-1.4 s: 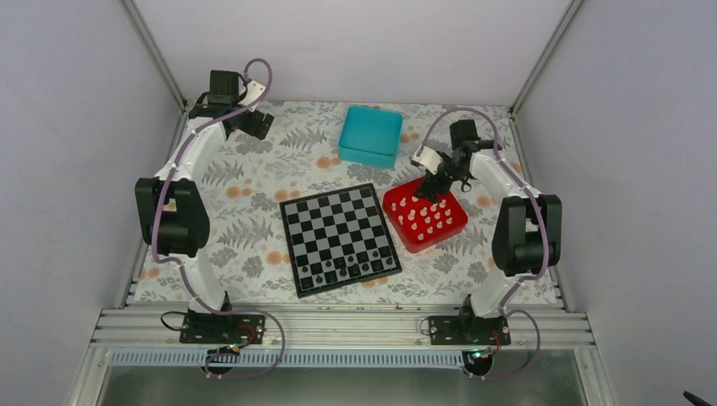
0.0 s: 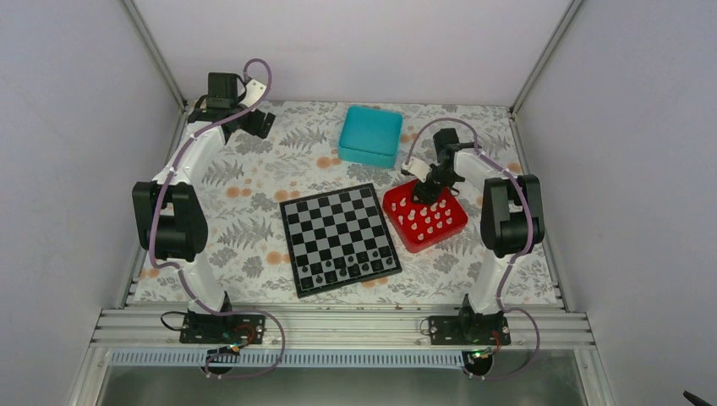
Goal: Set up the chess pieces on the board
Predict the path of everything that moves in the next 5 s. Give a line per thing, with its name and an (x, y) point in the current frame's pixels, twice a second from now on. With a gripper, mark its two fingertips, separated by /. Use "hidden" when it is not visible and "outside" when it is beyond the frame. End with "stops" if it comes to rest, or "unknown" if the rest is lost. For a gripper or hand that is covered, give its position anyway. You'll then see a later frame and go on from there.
white chess piece: (414, 199) (408, 183) (401, 167) (394, 152) (369, 171) (344, 191) stops
robot's right gripper: (412, 202)/(419, 190) (414, 199)/(417, 194) (419, 198)/(420, 196) (396, 150)/(397, 148) (351, 175)/(352, 173) (344, 188)/(344, 186) (345, 195)/(345, 193) (345, 199)/(346, 187) (392, 170)/(397, 155) (429, 203)/(436, 192) (410, 202)/(416, 190)

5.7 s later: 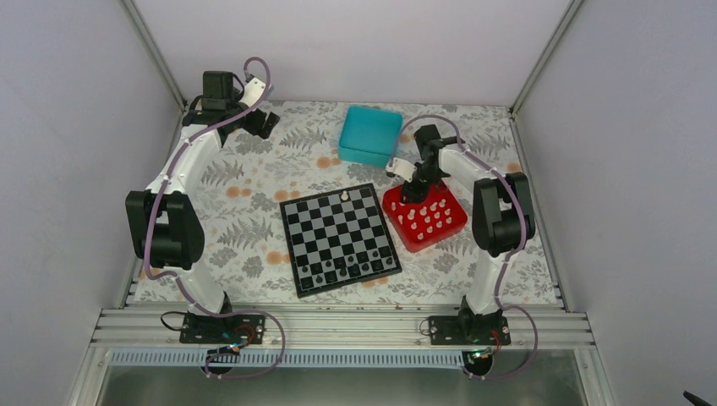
white chess piece: (403, 202) (403, 202) (403, 202) (403, 202) (403, 202) (404, 201) (393, 180) (372, 172) (357, 184) (356, 193) (356, 194)
robot's right gripper: (402, 202)/(407, 191) (401, 202)/(404, 195) (400, 202)/(404, 195) (401, 200)/(402, 197) (401, 205)/(405, 196) (403, 202)/(405, 198) (402, 180)/(403, 178) (366, 173)/(366, 171) (356, 186)/(356, 184) (356, 194)/(357, 193) (355, 195)/(356, 193)

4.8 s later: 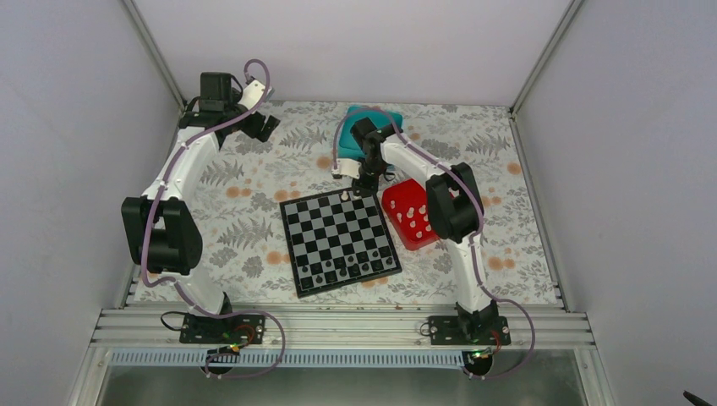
robot's right gripper: (356, 195)/(356, 193) (355, 197)/(356, 190) (377, 188)/(380, 176) (414, 208)/(419, 196) (410, 210)/(416, 197) (408, 211)/(413, 200) (409, 211)/(413, 199) (413, 202)/(418, 190) (416, 199)/(421, 187) (413, 206)/(419, 195) (413, 208)/(417, 199)

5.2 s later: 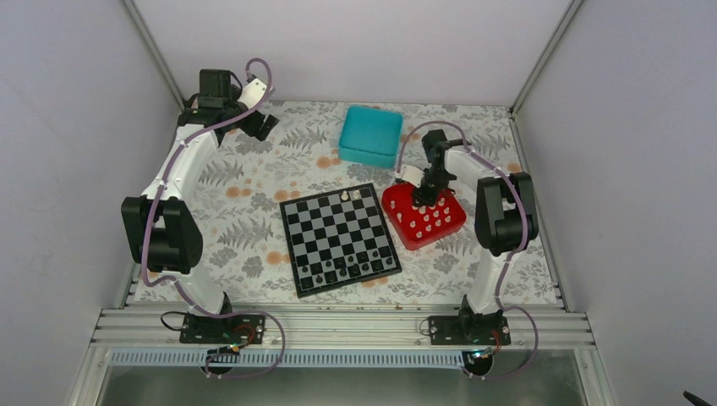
white chess piece: (414, 206) (401, 190) (351, 173) (324, 196) (327, 198) (334, 193) stops
robot's left gripper: (250, 99)/(277, 121) (250, 100)/(277, 122) (241, 96)/(269, 118) (235, 99)/(264, 121) (234, 101)/(263, 123) (235, 102)/(264, 123) (236, 102)/(265, 123) (235, 102)/(264, 123) (236, 102)/(264, 123) (237, 97)/(266, 118) (239, 94)/(269, 114)
robot's right gripper: (415, 205)/(416, 202) (406, 188)/(407, 186) (344, 169)/(344, 166) (323, 195)/(323, 193) (329, 195)/(329, 193) (335, 192)/(335, 190) (335, 194)/(335, 192) (334, 197)/(334, 195) (334, 199)/(333, 186) (411, 164)/(417, 150) (435, 197)/(440, 186)

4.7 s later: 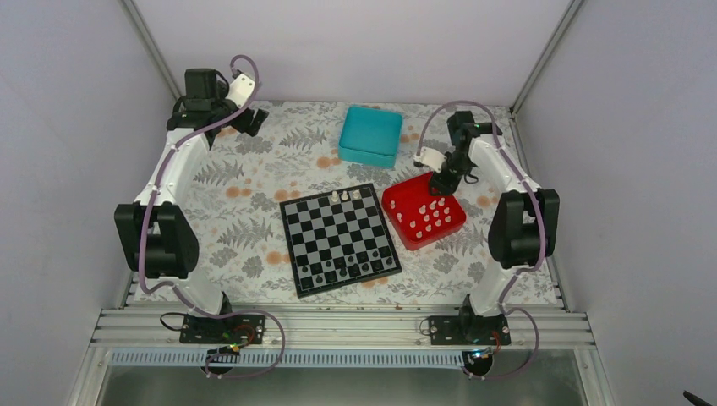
white chess piece: (432, 205) (432, 205) (432, 205) (432, 205) (432, 205) (425, 190) hidden hidden (301, 205) stops
robot's left gripper: (238, 93)/(267, 114) (239, 93)/(269, 113) (239, 93)/(269, 113) (239, 93)/(269, 113) (239, 93)/(269, 113) (239, 93)/(269, 113) (238, 92)/(268, 113) (225, 99)/(256, 119) (219, 109)/(250, 128) stops
robot's right gripper: (431, 194)/(437, 182) (434, 199)/(440, 188) (435, 210)/(438, 199) (434, 210)/(436, 200) (432, 208)/(433, 203) (431, 194)/(431, 192) (374, 154)/(374, 151) (315, 189)/(314, 187) (303, 202)/(302, 199) stops

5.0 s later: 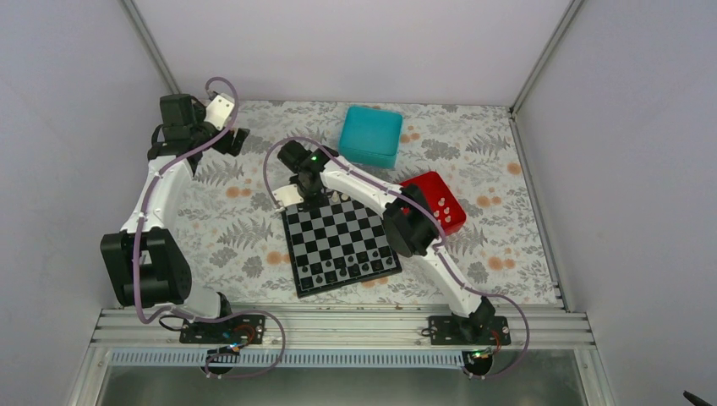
robot's left gripper: (217, 113)/(248, 131) (217, 113)/(248, 131) (215, 108)/(247, 127) (224, 98)/(254, 117) stops
robot's right gripper: (302, 207)/(301, 204) (302, 208)/(299, 199) (339, 161)/(337, 147) (428, 190)/(431, 178) (440, 197)/(440, 183) (445, 199)/(444, 188) (445, 204)/(444, 193) (443, 206)/(442, 198) (441, 199)/(440, 196) (419, 175)/(418, 171) (377, 174)/(376, 171)

